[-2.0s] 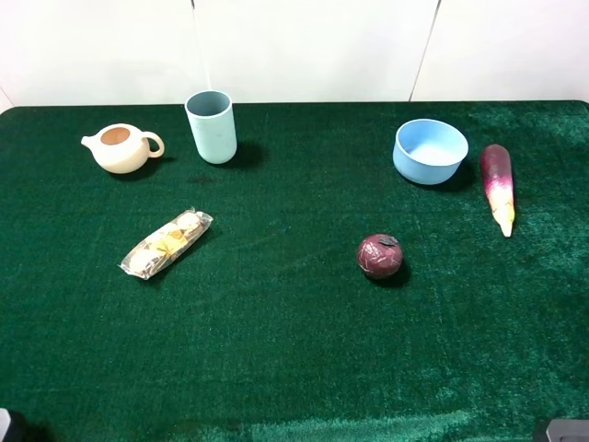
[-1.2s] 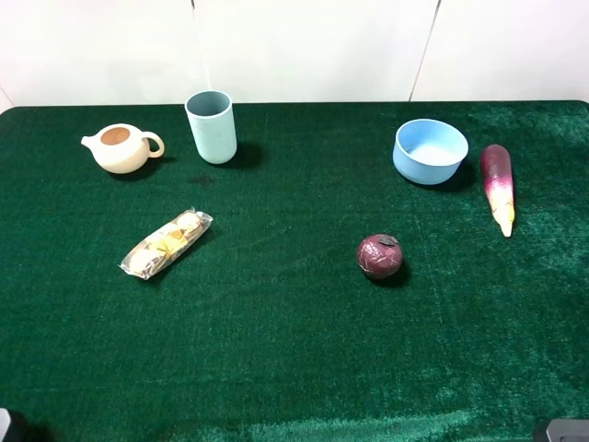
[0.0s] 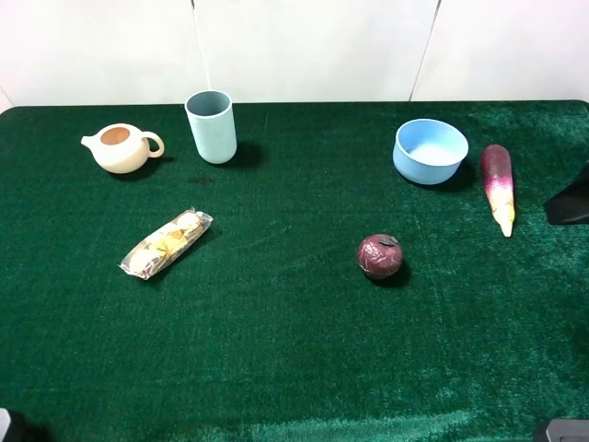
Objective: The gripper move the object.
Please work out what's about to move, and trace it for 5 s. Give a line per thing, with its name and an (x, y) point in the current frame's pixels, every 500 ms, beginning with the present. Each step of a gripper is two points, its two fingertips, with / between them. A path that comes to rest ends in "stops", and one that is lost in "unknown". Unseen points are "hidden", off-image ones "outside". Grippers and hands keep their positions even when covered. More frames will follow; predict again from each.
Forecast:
dark purple round fruit: (379, 256) (379, 256) (379, 256) (379, 256) (379, 256) (379, 256) (381, 257) (382, 257) (369, 223) (339, 168) (306, 145)
black robot gripper: (546, 206)/(551, 223) (486, 221)/(500, 240) (426, 237)/(448, 257) (366, 252)/(397, 275) (356, 263)/(382, 285) (355, 267)/(381, 289) (360, 260)/(386, 284) (364, 255)/(389, 280) (351, 221)/(375, 246) (320, 166)/(343, 189) (287, 142)/(308, 163)

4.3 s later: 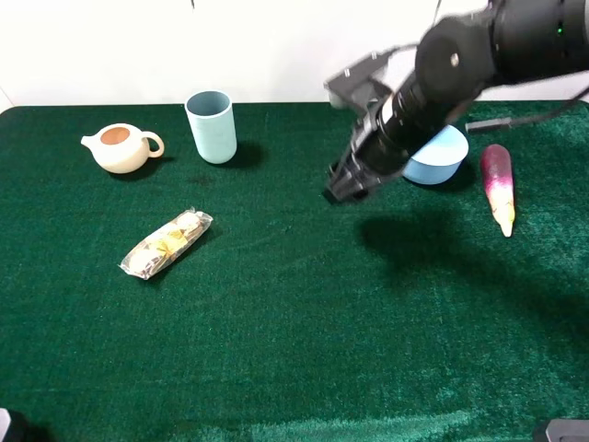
dark purple round fruit: (351, 177) (318, 153) (293, 140) (293, 156) stops
black robot gripper: (331, 175)/(355, 198) (299, 150)/(321, 172) (274, 137)/(294, 157) (273, 153)/(294, 172) (269, 158)/(290, 178) (265, 162)/(287, 183) (264, 158)/(285, 179) (277, 131)/(293, 148) (304, 102)/(315, 116) (437, 183)/(444, 201) (559, 258)/(563, 279)

